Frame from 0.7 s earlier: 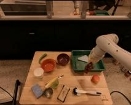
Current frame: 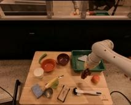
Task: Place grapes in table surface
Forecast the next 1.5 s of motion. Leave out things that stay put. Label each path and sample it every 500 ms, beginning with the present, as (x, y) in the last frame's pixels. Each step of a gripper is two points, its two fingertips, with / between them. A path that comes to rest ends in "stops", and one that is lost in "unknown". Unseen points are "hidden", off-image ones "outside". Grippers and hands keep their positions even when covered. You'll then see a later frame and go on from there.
bunch of dark red grapes: (86, 74) (85, 78) (83, 80) (81, 81)
robot's right gripper: (87, 68)/(86, 68) (86, 73)/(85, 73) (84, 75)/(83, 75) (86, 75)/(78, 76)

